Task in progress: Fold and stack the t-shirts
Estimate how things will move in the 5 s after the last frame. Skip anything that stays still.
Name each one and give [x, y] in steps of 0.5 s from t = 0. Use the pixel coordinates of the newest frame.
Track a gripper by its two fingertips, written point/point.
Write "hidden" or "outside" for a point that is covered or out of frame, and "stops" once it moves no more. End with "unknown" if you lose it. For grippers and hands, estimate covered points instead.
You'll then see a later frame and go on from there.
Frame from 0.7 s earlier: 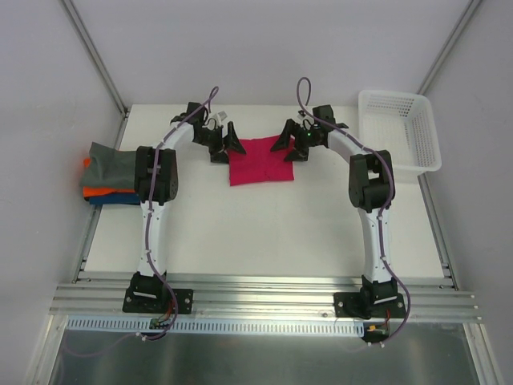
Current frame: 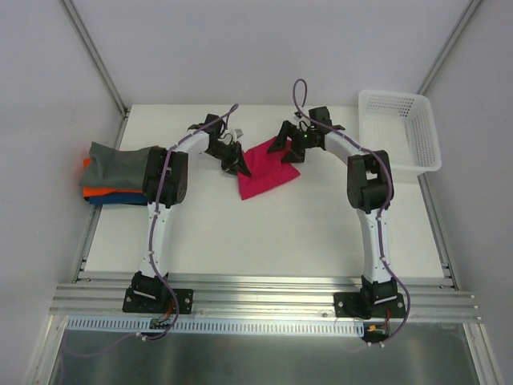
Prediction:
folded pink t-shirt: [267, 168] [211, 163] [153, 153] [131, 140] [120, 143] [122, 145] [131, 147] [125, 155] [129, 163] stops
robot's left gripper: [249, 175]/[250, 175] [191, 154]/[192, 153] [144, 147]/[145, 147] [135, 141]/[136, 141] [116, 137]/[118, 136] [120, 136]/[122, 136] [165, 132]/[167, 132] [110, 155]/[112, 154] [109, 164]/[111, 164] [103, 158]/[104, 157] [105, 162]/[107, 162]
robot's right gripper: [268, 153]/[281, 161] [297, 146]/[310, 156] [296, 150]/[309, 160] [298, 148]/[312, 158] [298, 152]/[313, 161] [299, 153]/[313, 162] [300, 153]/[315, 162] [300, 156]/[315, 164] [298, 157]/[314, 165] [296, 156]/[311, 164] [292, 158]/[307, 165]

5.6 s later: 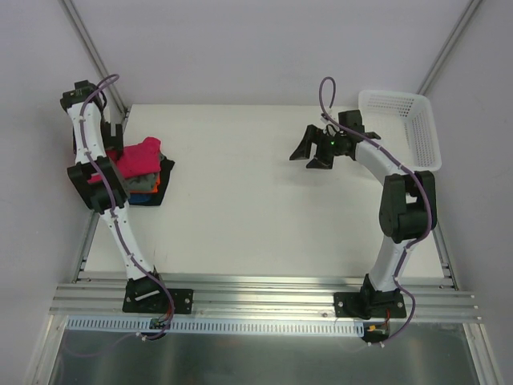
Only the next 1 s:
robot's left gripper: [88, 161]/[116, 161] [104, 120]/[138, 124] [139, 99]/[173, 112]
robot's right gripper: [290, 159]/[306, 166] [300, 156]/[317, 160] [332, 155]/[356, 158]

